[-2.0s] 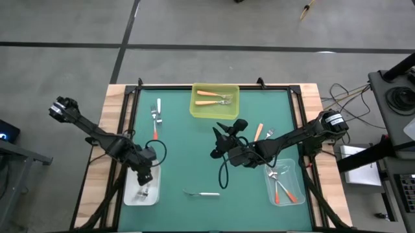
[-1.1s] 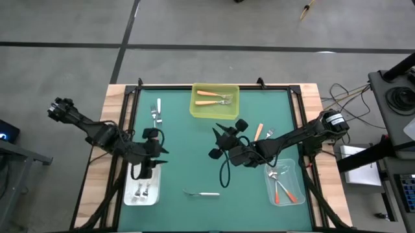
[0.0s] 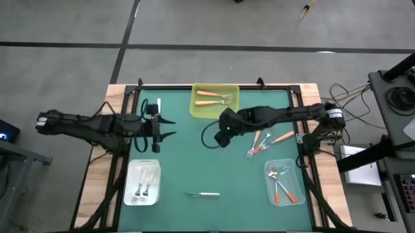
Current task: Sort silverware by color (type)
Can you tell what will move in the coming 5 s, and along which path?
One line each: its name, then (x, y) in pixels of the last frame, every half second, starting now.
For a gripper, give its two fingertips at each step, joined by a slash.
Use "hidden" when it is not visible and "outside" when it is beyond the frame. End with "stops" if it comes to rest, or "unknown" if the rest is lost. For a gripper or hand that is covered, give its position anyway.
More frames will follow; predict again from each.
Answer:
fork with light orange handle: (255, 142) (255, 142) (255, 142) (255, 142) (255, 141) (255, 140) (254, 140) (256, 138) (254, 134) (249, 122) (240, 108)
robot's left gripper: (176, 124)/(176, 131) (176, 117)/(177, 124) (176, 113)/(177, 120) (175, 109)/(177, 115) stops
robot's right gripper: (224, 130)/(225, 128) (242, 130)/(244, 128) (253, 127)/(255, 125) (258, 131)/(261, 130) (256, 133)/(263, 131) (254, 135)/(262, 133) (251, 134)/(257, 133) (253, 133)/(255, 132) (252, 129)/(254, 128) (245, 115)/(247, 115) (234, 99)/(236, 98)

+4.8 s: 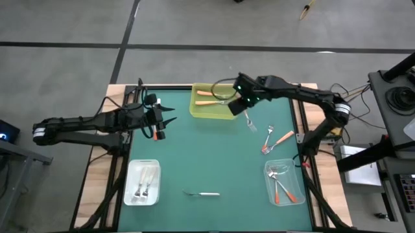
fork with light orange handle: (246, 116) (232, 98) (220, 93) (216, 94) (214, 99) (214, 105) stops
robot's left gripper: (175, 110)/(176, 117) (174, 110)/(176, 116) (168, 106)/(170, 113) (164, 102)/(167, 109) stops
robot's right gripper: (240, 106)/(241, 105) (226, 93)/(227, 92) (216, 90)/(216, 88) (208, 93)/(209, 91) (206, 100)/(207, 97) (208, 104)/(208, 102) (207, 105)/(207, 102) (205, 103)/(206, 99) (211, 101)/(211, 101) (212, 98)/(212, 98) (208, 95)/(208, 95)

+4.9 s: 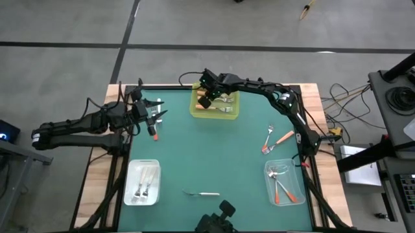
robot's left gripper: (164, 103)/(167, 110) (165, 103)/(167, 110) (168, 107)/(171, 113) (176, 115)/(178, 120) (188, 139)/(188, 146) (197, 161)/(196, 168) (200, 173)/(200, 180) (201, 189)/(199, 195) (194, 187)/(194, 193) (192, 190)/(192, 196) (193, 191)/(193, 195)
robot's right gripper: (208, 95)/(208, 95) (207, 96)/(207, 96) (209, 103)/(209, 103) (216, 120)/(216, 120) (217, 141)/(217, 141) (217, 160)/(217, 160) (218, 164)/(218, 164) stops

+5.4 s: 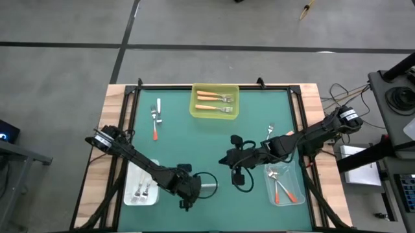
fork with white handle: (200, 186) (204, 158) (204, 153) (205, 145) (204, 137) (202, 150) (207, 155) (208, 156) (209, 156) (214, 154) (226, 155)
robot's left gripper: (194, 187)/(194, 187) (197, 157)/(197, 157) (197, 153)/(197, 153) (197, 146)/(197, 146) (196, 139)/(196, 139) (195, 150)/(195, 150) (200, 155)/(200, 155) (202, 157)/(202, 157) (203, 157)/(203, 157) (203, 157)/(203, 161) (196, 149)/(196, 157)
robot's right gripper: (219, 162)/(219, 162) (220, 156)/(220, 156) (217, 153)/(217, 153) (219, 143)/(219, 143) (219, 144)/(221, 142) (222, 162)/(223, 155) (222, 161)/(223, 155) (221, 156)/(221, 151) (221, 153)/(221, 152) (226, 151)/(226, 150) (237, 152)/(237, 152)

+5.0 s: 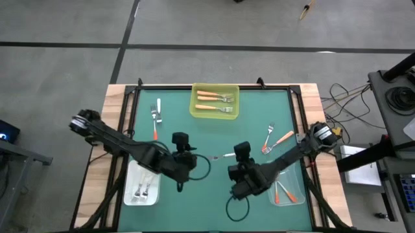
fork with white handle: (226, 155) (222, 160) (219, 160) (218, 161) (217, 162) (218, 162) (218, 162) (219, 160) (218, 151) (214, 142) (197, 135)
robot's left gripper: (196, 149)/(196, 157) (199, 162)/(198, 170) (208, 160)/(207, 168) (216, 156)/(215, 163) (221, 162)/(219, 169) (224, 165)/(223, 167) (223, 165)/(223, 165) (224, 161)/(224, 162) (224, 162)/(224, 162) (220, 143)/(220, 144) (205, 135)/(205, 135)
robot's right gripper: (237, 152)/(237, 152) (234, 153)/(233, 153) (225, 155)/(224, 155) (224, 155)/(224, 155) (223, 155)/(223, 155) (224, 155)/(223, 155) (223, 155)/(222, 155) (224, 154)/(222, 154) (223, 152)/(221, 151) (227, 146)/(226, 145) (238, 127)/(239, 125)

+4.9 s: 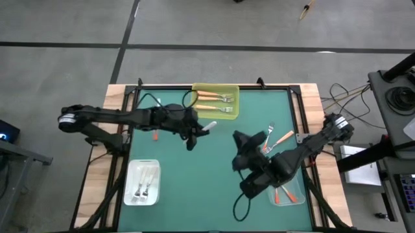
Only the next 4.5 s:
fork with white handle: (202, 131) (175, 149) (164, 163) (152, 171) (143, 172) (144, 176) (145, 180) stops
robot's left gripper: (209, 132)/(209, 132) (184, 148)/(184, 148) (172, 166)/(172, 166) (154, 175)/(154, 176) (149, 171)/(150, 171) (149, 176)/(149, 177) (148, 179)/(149, 179) stops
robot's right gripper: (234, 134)/(235, 131) (247, 114)/(249, 112) (245, 112)/(247, 110) stops

